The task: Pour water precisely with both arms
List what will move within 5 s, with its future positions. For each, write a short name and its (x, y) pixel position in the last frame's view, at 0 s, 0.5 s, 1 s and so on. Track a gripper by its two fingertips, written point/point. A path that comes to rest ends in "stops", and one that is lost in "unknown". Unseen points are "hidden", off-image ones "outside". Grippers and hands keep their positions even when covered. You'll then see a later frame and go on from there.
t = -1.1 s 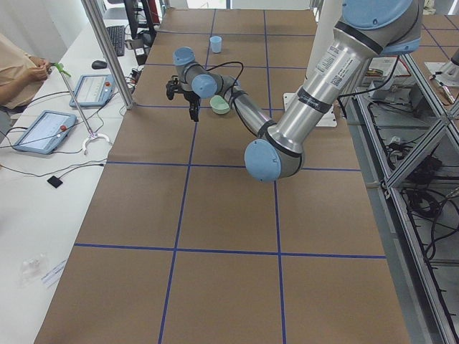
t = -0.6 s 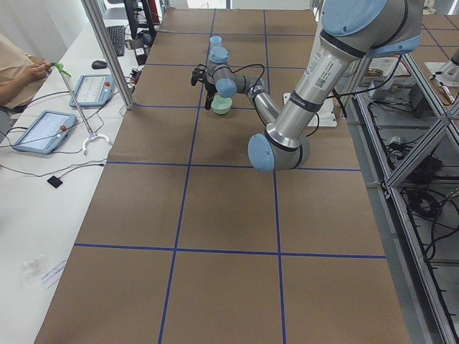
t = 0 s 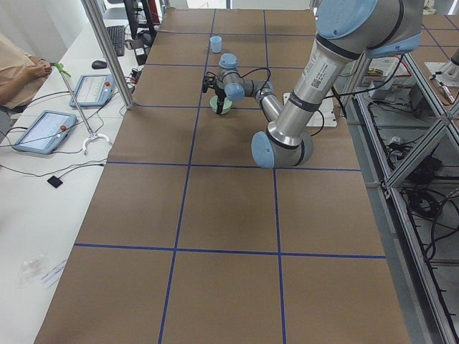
light green bowl: (221, 105) (221, 105) (222, 104) (223, 103) (222, 110) (220, 122) (218, 134) (213, 154) (208, 173) (205, 185) (205, 186)
robot's left gripper: (218, 114)/(220, 102) (220, 117)/(220, 106) (224, 115)/(224, 109) (224, 111)/(224, 111) (220, 109)/(220, 109) (218, 121)/(218, 121) (215, 143)/(215, 143) (208, 164)/(208, 164) (200, 181)/(201, 181) (198, 194)/(199, 192) (191, 197)/(200, 184)

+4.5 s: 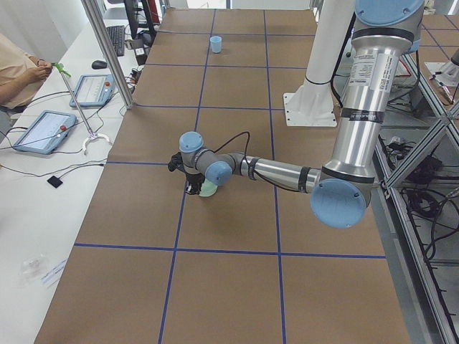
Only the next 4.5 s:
robot's left gripper: (197, 194)/(199, 192) (191, 197)/(200, 184) (170, 203)/(183, 185) (165, 234)/(181, 213) (177, 249)/(190, 225) (187, 261)/(197, 235) (187, 257)/(198, 232) (194, 261)/(204, 236) (198, 264)/(207, 239) (201, 266)/(209, 240)

